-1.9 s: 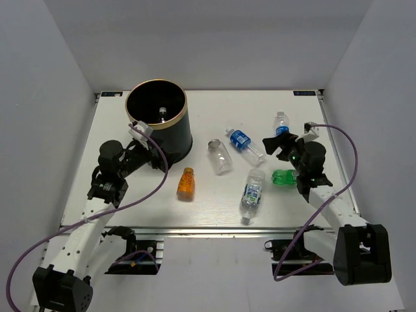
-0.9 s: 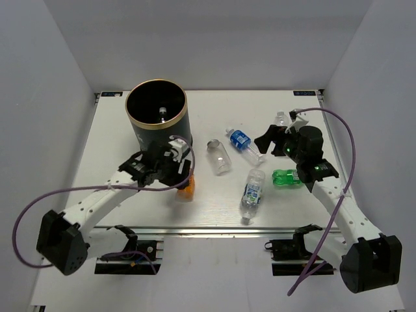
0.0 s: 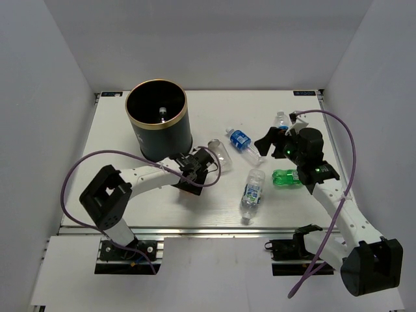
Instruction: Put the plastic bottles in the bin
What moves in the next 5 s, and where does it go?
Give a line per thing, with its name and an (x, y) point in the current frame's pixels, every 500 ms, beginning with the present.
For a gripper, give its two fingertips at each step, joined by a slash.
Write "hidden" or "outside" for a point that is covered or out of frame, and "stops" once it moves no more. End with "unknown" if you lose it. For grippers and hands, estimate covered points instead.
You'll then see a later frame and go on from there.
orange juice bottle: (186, 185) (176, 89) (162, 76) (164, 112) hidden hidden hidden hidden hidden hidden hidden
clear bottle with blue-green label: (252, 196) (252, 196) (252, 196) (252, 196) (252, 196) (253, 196) (240, 167) (202, 113) (168, 72) (160, 90) (164, 111)
robot's left gripper: (180, 187)/(194, 192) (177, 105)/(198, 107) (159, 95)/(178, 97) (147, 101)/(170, 102) (161, 98)/(186, 103) (177, 143)/(197, 153) (182, 149)/(200, 161) (133, 144)/(157, 151) (127, 149)/(152, 152) (130, 149)/(155, 153) (164, 147)/(184, 156)
robot's right gripper: (256, 142)/(273, 142) (256, 144)/(266, 143) (240, 159)/(257, 156) (240, 162)/(255, 159) (246, 176)/(266, 175) (246, 194)/(262, 194) (235, 170)/(248, 170) (191, 104)/(205, 98) (152, 64)/(164, 54) (144, 81)/(158, 70) (177, 74)/(197, 64)

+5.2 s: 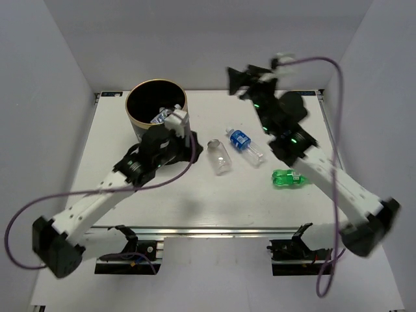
clear bottle with silver cap: (220, 157) (220, 157) (220, 157) (220, 157) (220, 156) (220, 152) hidden (158, 75) (151, 84) hidden hidden
robot's left gripper: (185, 142)/(202, 148) (224, 148)/(242, 148) (218, 152)/(236, 151) (207, 158)/(225, 156) (206, 164)/(224, 161) (212, 152)/(229, 154) (181, 88)/(206, 86) (151, 94)/(173, 92) (145, 103)/(168, 102) (141, 100)/(167, 99) (141, 109)/(167, 110)
robot's right gripper: (228, 68)/(247, 66) (263, 152)/(279, 155) (278, 151)/(293, 157) (278, 152)/(293, 158) (277, 154)/(292, 159) (280, 156)/(281, 156) (267, 156)/(275, 158) (248, 140)/(267, 140) (250, 133)/(271, 132) (240, 139)/(259, 135) (240, 154)/(253, 149)

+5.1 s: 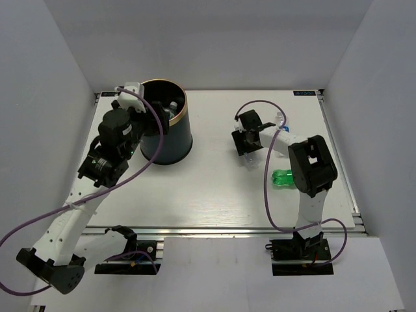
bottle with dark blue label: (245, 148) (228, 114) (197, 71) (165, 80) (156, 104) (155, 111) stops
water bottle with light blue label: (283, 135) (283, 135) (283, 135) (283, 135) (283, 135) (283, 135) (283, 135) (283, 135) (282, 134) (276, 130) (230, 84)
robot's left gripper: (143, 111)/(168, 112) (135, 126)/(159, 129) (118, 131)/(143, 131) (118, 132)/(143, 132) (120, 132)/(145, 132) (171, 126)/(179, 129) (196, 145)/(210, 155) (195, 147)/(209, 158) (194, 146)/(209, 157) (190, 147)/(204, 159) (145, 135)/(166, 144)
robot's right gripper: (241, 153)/(252, 149) (227, 131)/(236, 127) (187, 85)/(192, 77) (159, 85)/(162, 76) (156, 91)/(162, 77) (212, 64)/(224, 59) (250, 118)/(271, 116) (268, 130)/(288, 130) (275, 137)/(293, 137) (270, 140)/(282, 141) (223, 100)/(231, 93)

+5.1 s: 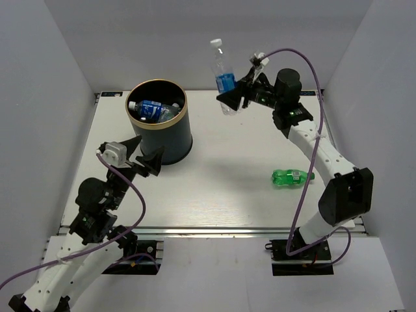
water bottle with light blue label: (224, 78) (181, 64) (167, 70) (165, 80) (157, 88) (155, 91) stops
green soda bottle: (292, 177) (292, 177) (292, 177) (292, 177) (292, 177) (292, 177) (292, 177) (292, 177) (292, 177) (292, 177) (281, 172)
robot's left gripper: (142, 135)/(164, 144) (130, 136)/(153, 142) (127, 135)/(150, 141) (127, 135)/(150, 140) (128, 135)/(151, 140) (179, 133)/(182, 135) (248, 152)/(256, 171) (278, 158)/(280, 179) (291, 169)/(292, 189) (287, 170)/(289, 184) (275, 165)/(279, 179)
robot's right gripper: (218, 96)/(225, 88) (169, 79)/(172, 67) (161, 83)/(165, 74) (159, 89)/(166, 76) (163, 81)/(172, 65) (224, 94)/(225, 94) (301, 147)/(320, 150) (318, 162)/(337, 166) (314, 165)/(335, 169) (312, 167)/(333, 170) (312, 168)/(330, 170)

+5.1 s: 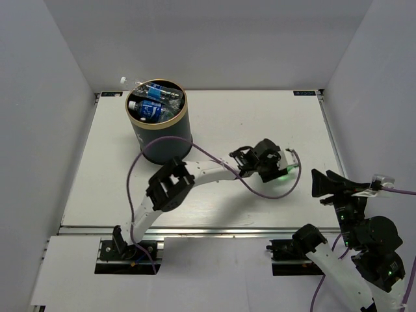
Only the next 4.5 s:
green soda bottle: (280, 171) (223, 114) (169, 88) (155, 85) (155, 92) (157, 99) (155, 105) (154, 114) stops
robot's left gripper: (271, 160)/(276, 174) (211, 85)/(228, 94) (153, 91)/(170, 97) (151, 85)/(166, 96) (142, 89)/(156, 101) (147, 97)/(159, 109) (143, 93)/(160, 109) (140, 87)/(159, 104) (138, 69)/(162, 89) (158, 137)/(174, 155)
robot's right gripper: (314, 168)/(327, 169) (317, 169)/(319, 169) (316, 170)/(317, 170) (315, 173)/(317, 173) (312, 174)/(314, 174) (312, 174)/(314, 174) (312, 174)/(313, 174) (311, 174)/(314, 174) (297, 174)/(318, 172) (256, 158)/(276, 151)

